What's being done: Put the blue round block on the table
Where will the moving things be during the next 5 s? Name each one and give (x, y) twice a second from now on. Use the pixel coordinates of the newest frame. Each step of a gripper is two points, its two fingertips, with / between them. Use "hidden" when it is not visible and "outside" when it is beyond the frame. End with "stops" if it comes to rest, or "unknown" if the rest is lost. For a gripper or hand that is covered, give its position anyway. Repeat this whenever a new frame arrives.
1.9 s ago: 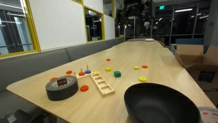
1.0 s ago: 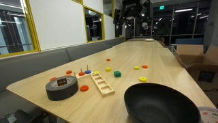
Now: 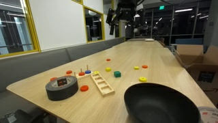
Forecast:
gripper: (131, 39)/(112, 36) (117, 41)/(100, 38) (87, 43)/(72, 40) (86, 46)/(73, 44) (90, 54)/(78, 52) (93, 61)/(81, 60) (93, 64)/(82, 62) (93, 68)/(81, 66) (92, 70)/(80, 67) (91, 71)/(80, 69) (92, 73)/(81, 71)

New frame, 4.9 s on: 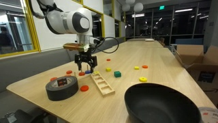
blue round block: (88, 72) (88, 72) (88, 72) (88, 72) (88, 72) (88, 70) (86, 65) (85, 60) (80, 61) (80, 66) (82, 68)
gripper: (92, 73)/(80, 70) (93, 73)/(82, 70) (94, 72)/(83, 69) (94, 72)/(84, 70) (91, 73)/(86, 72) (92, 71)/(87, 70) (92, 66)/(87, 65) (91, 59)/(86, 59) (83, 61)/(78, 61) (82, 67)/(78, 66) (85, 69)/(81, 69)

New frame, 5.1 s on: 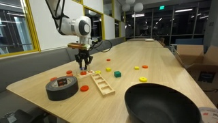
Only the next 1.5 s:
gripper: (86, 69)/(81, 68) (90, 65)/(80, 63) (92, 48)/(80, 47) (94, 32)/(80, 32)

